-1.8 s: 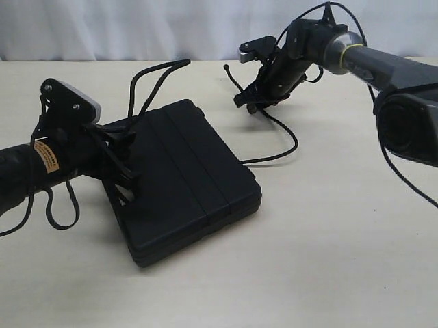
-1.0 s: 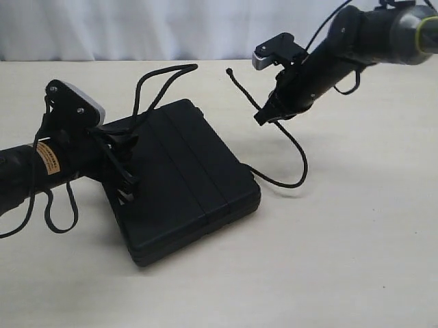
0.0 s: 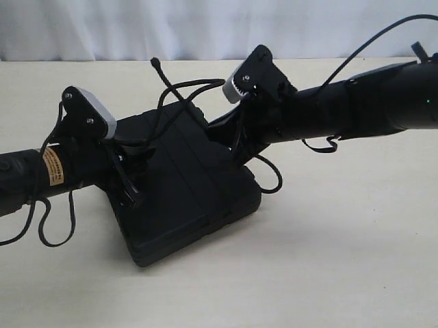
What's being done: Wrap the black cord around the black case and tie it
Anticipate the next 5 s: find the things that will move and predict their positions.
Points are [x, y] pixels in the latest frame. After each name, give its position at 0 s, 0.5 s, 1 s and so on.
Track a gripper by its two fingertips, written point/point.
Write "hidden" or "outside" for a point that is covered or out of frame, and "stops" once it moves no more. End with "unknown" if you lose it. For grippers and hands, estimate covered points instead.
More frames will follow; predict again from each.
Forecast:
black cord: [190, 131] [190, 133] [190, 134] [190, 134] [188, 129] [190, 128] [194, 130] [201, 134] [216, 139] stops
robot's left gripper: [150, 150]/[153, 153] [155, 139]/[176, 170] [164, 57]/[195, 66] [197, 72]/[197, 73] [178, 31]/[178, 31] [192, 44]/[192, 44] [192, 46]/[192, 46] [160, 18]/[187, 27] [100, 99]/[116, 99] outside [48, 147]/[53, 147]
robot's right gripper: [209, 133]/[210, 131] [207, 124]/[208, 123] [207, 124]/[208, 123] [206, 125]/[209, 122] [248, 118]/[278, 92] [202, 101]/[222, 80] [203, 91]/[206, 87] [230, 39]/[233, 37] [291, 22]/[294, 21] [290, 23]/[293, 22] [289, 26]/[292, 25]

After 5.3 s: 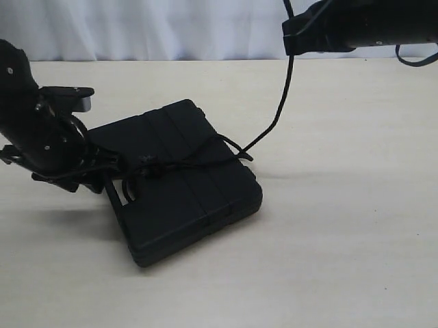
black plastic case: [174, 180] [174, 180] [129, 176] [120, 152] [125, 150] [150, 137] [163, 143] [174, 148] stops
black cord: [216, 137] [218, 137] [207, 144] [226, 133] [227, 137] [237, 132] [244, 134] [250, 136] stops
robot's left gripper: [78, 187]/[104, 188] [99, 186]/[126, 184] [70, 153]/[81, 152] [51, 147]/[62, 145] [59, 143]/[69, 141] [90, 124]/[100, 123] [88, 102]/[111, 100] [52, 87]/[65, 89] outside outside outside
robot's right gripper: [285, 30]/[288, 29] [284, 31]/[287, 30] [347, 28]/[350, 28] [414, 73]/[417, 73] [407, 95]/[410, 96] [426, 90]/[429, 91] [423, 102]/[428, 104] [425, 106]/outside outside outside outside

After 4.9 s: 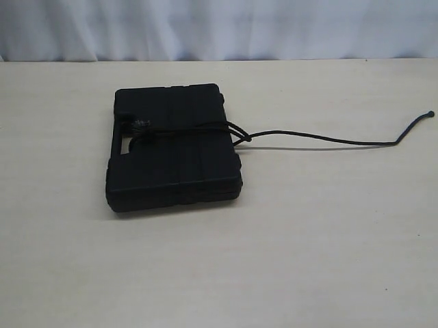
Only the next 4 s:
robot's right gripper: outside [433, 192]/[436, 191] [434, 222]/[437, 221] outside stops

